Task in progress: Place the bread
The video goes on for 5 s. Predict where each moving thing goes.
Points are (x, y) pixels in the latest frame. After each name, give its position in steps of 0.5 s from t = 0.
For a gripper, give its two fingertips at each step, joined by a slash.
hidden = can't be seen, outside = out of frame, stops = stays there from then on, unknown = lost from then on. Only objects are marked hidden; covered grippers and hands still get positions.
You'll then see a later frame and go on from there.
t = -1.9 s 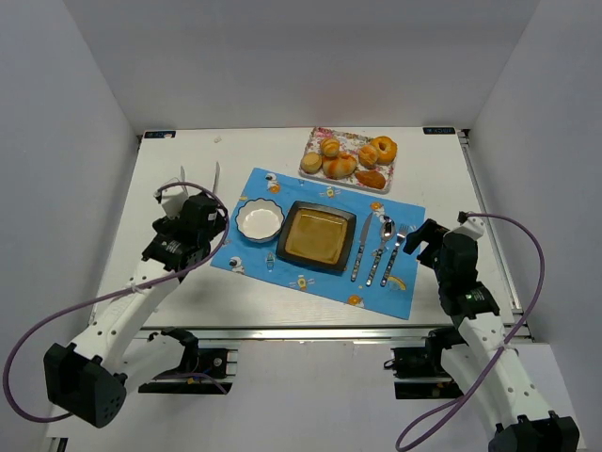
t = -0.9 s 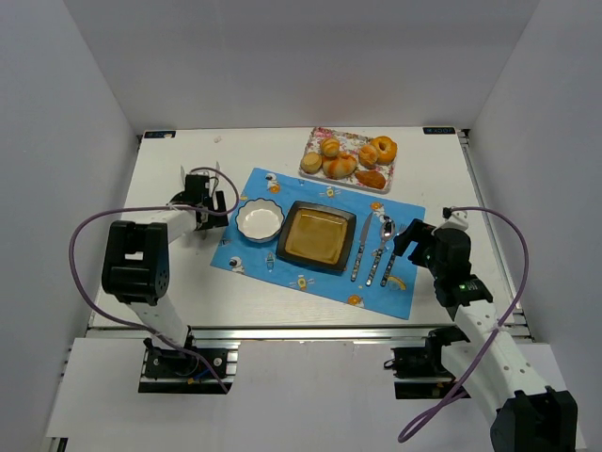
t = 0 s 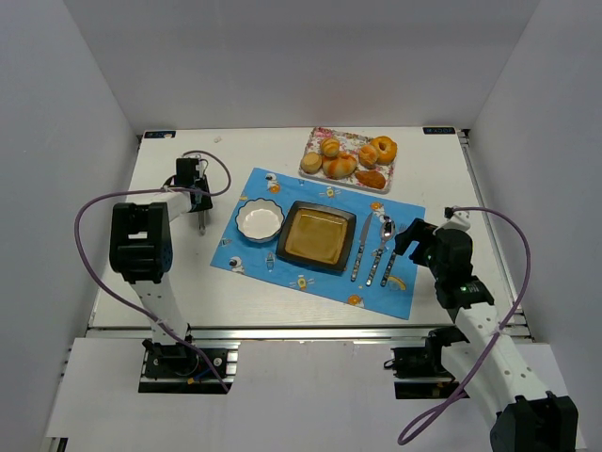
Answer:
metal tongs: (200, 194) (208, 168) (284, 169) (326, 157) (325, 155) (324, 162) (320, 163) (316, 165) (307, 242) (307, 258) (306, 252)
striped oblong bread roll: (330, 151) (330, 151) (330, 151) hidden hidden hidden hidden (330, 145) hidden (307, 231) hidden
robot's left gripper: (197, 208)/(206, 206) (205, 182)/(214, 181) (277, 177)/(288, 178) (312, 164)/(329, 169) (305, 163)/(325, 170) (308, 170)/(326, 176) (312, 170)/(321, 173) (304, 171)/(314, 174) (289, 247)/(298, 250) (283, 269)/(300, 275) (285, 262)/(304, 267)

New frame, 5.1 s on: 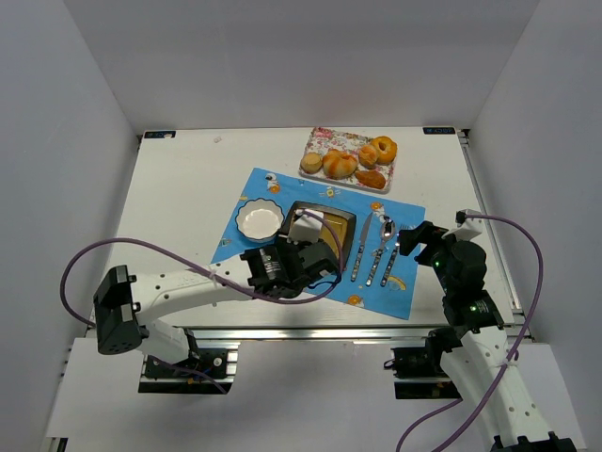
metal tongs: (306, 250) (295, 184) (302, 166) (301, 167) (303, 167) (300, 164) (310, 202) (307, 244) (310, 251) (318, 233) (324, 196)
small round pale bun: (311, 163) (311, 163) (311, 163) (311, 163) (311, 163) (310, 163) (323, 188) (323, 227) (325, 238) stops
robot's left gripper: (286, 257)/(306, 262) (277, 193)/(299, 196) (288, 172)/(306, 178) (286, 179)/(302, 184) (291, 178)/(304, 182) (292, 178)/(300, 181) (292, 192)/(300, 195) (301, 251)/(310, 254) (293, 258)/(314, 263) (295, 243)/(317, 248) (310, 207)/(331, 213)

